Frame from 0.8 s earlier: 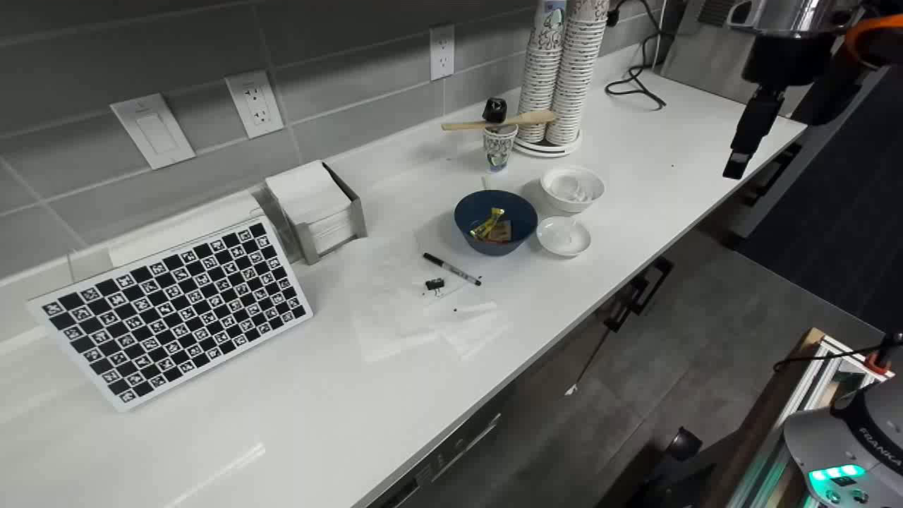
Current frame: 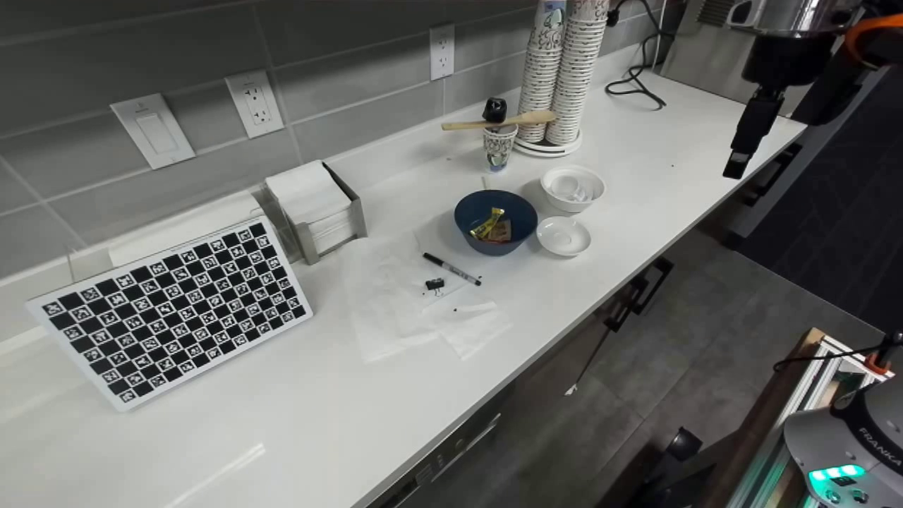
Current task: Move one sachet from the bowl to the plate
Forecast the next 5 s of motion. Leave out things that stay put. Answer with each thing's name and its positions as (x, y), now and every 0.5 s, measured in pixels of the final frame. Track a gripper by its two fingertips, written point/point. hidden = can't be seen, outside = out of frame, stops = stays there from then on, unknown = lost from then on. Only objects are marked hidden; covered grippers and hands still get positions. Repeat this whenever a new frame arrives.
gripper: (743, 157)/(731, 175) (743, 157)/(731, 175) (743, 157)/(731, 175) (743, 157)/(731, 175) (728, 135)/(706, 151) (664, 91)/(634, 104) (647, 85)/(620, 98) (648, 116)/(621, 129) (597, 173)/(569, 194) (587, 184)/(558, 207) (542, 207)/(518, 231)

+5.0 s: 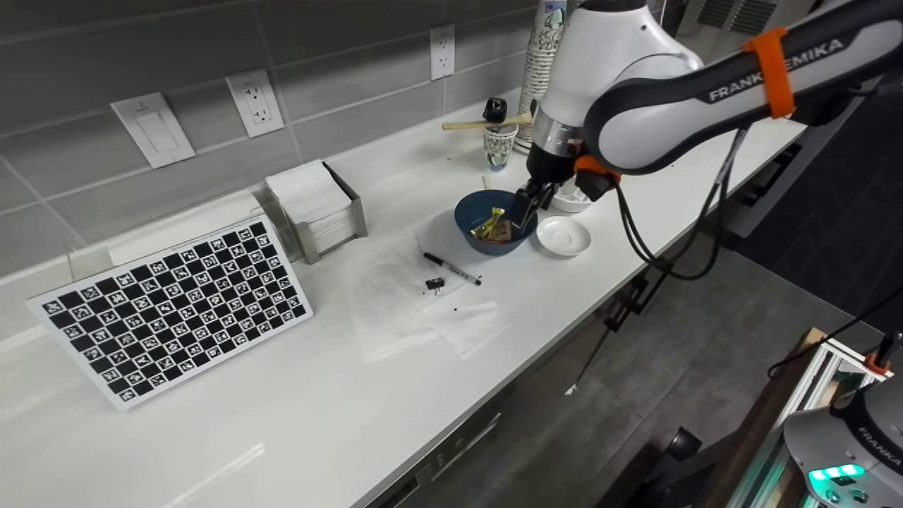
brown sachet: (499, 230) (499, 230) (499, 230) (499, 230) (499, 232) (497, 233) (501, 230) (508, 216) (517, 186) (529, 201) (541, 223)
gripper: (542, 207)/(518, 231) (514, 199)/(492, 220) (513, 200)/(491, 221) (511, 217)/(493, 237) (504, 220)/(489, 239) (499, 233)/(491, 244) (498, 236)/(496, 238) (505, 222)/(504, 223) (513, 190)/(511, 192) (562, 189)/(560, 190) (568, 214)/(566, 215)

